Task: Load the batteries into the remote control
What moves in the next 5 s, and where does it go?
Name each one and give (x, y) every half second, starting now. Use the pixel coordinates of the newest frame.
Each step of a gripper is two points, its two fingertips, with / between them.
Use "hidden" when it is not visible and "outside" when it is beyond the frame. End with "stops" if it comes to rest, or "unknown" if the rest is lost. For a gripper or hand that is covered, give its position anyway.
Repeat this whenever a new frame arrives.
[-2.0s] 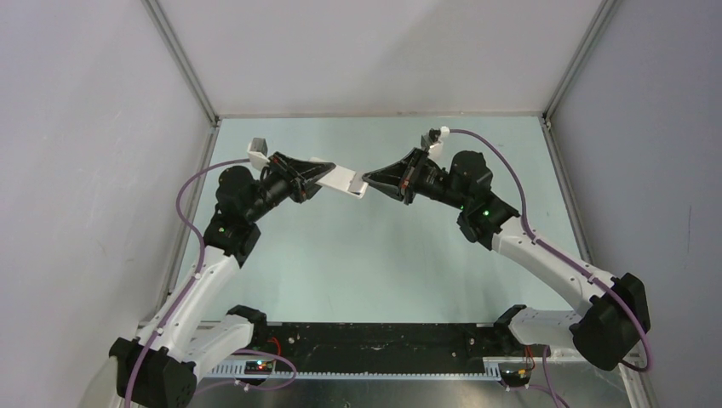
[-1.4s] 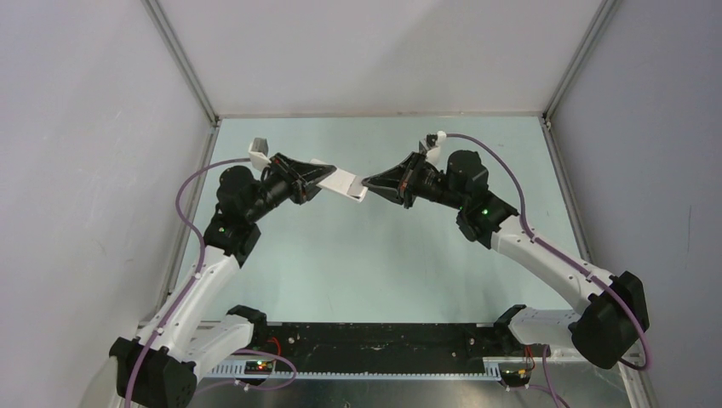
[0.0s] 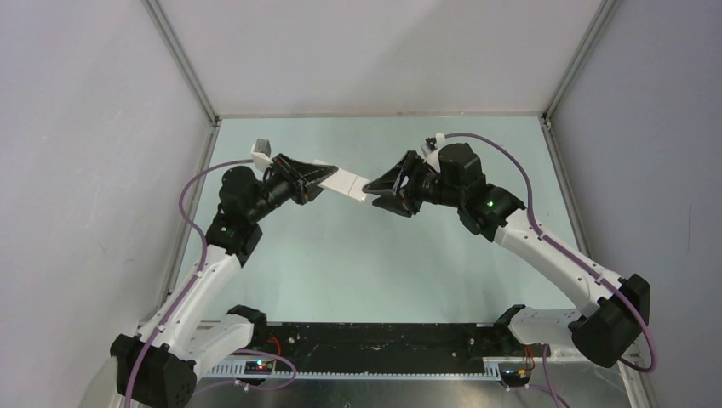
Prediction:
white remote control: (341, 180) (341, 178) (339, 174) (337, 169) (335, 163) (336, 154) (345, 162) (348, 166) (351, 172) stops
white battery cover: (359, 188) (359, 186) (357, 180) (355, 173) (353, 166) (354, 160) (362, 171) (364, 177) (366, 185) stops
robot's left gripper: (336, 171)/(336, 167) (336, 170)/(336, 166) (335, 166)/(334, 162) (330, 157)/(329, 153) (329, 153)/(328, 149) (331, 142)/(330, 138) (345, 153)/(344, 149) (347, 155)/(346, 151) (349, 160)/(348, 156) stops
robot's right gripper: (365, 189)/(373, 201) (364, 185)/(373, 198) (356, 181)/(364, 190) (350, 171)/(352, 174) (347, 167)/(349, 170) (347, 162)/(348, 165) (331, 171)/(334, 176) (332, 173)/(341, 186) (354, 171)/(364, 184) (363, 181)/(370, 191) (353, 177)/(358, 186)

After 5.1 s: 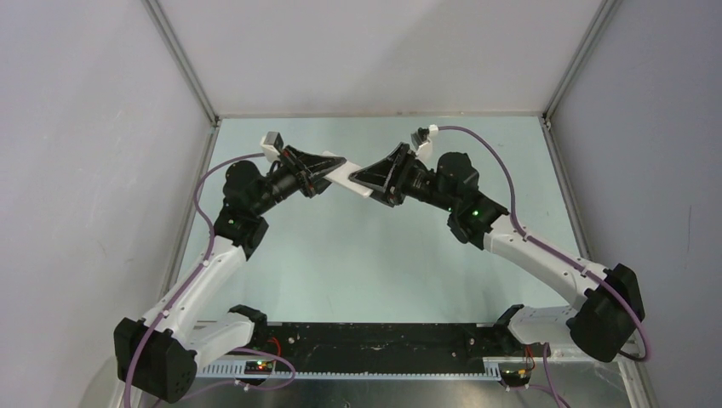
white remote control: (347, 175) (352, 182) (349, 195) (344, 209) (344, 203) (342, 181) (332, 164) (327, 174) (332, 195) (325, 228) (326, 239)
robot's left gripper: (347, 163)/(346, 159) (350, 166)/(350, 163) (347, 190)/(349, 187) (346, 197)/(348, 194) (346, 200)/(350, 195) (328, 181)/(342, 173) (326, 160)/(339, 158) (335, 162)/(339, 160) (328, 181)/(340, 176) (316, 227)/(332, 222) (315, 233)/(335, 228)
robot's right gripper: (351, 176)/(357, 186) (386, 168)/(397, 183) (371, 204)/(397, 191) (350, 234)/(373, 210) (347, 231)/(359, 218) (346, 203)/(355, 200) (331, 197)/(331, 199) (327, 202)/(327, 204) (362, 197)/(381, 203) (419, 221)/(449, 231) (437, 224)/(467, 237)

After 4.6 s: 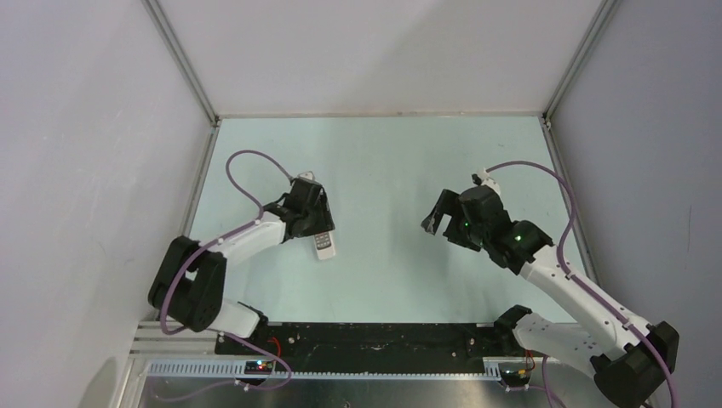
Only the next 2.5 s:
robot's left gripper: (316, 229)/(332, 225) (312, 231)/(340, 225) (303, 219)/(332, 211) (263, 202)/(292, 193) (219, 213)/(249, 201) (209, 224)/(240, 211)
robot's right gripper: (424, 223)/(454, 234) (442, 225)/(472, 239) (466, 230)/(494, 248) (499, 215)/(531, 234) (510, 211)/(543, 230) (510, 212)/(544, 231)

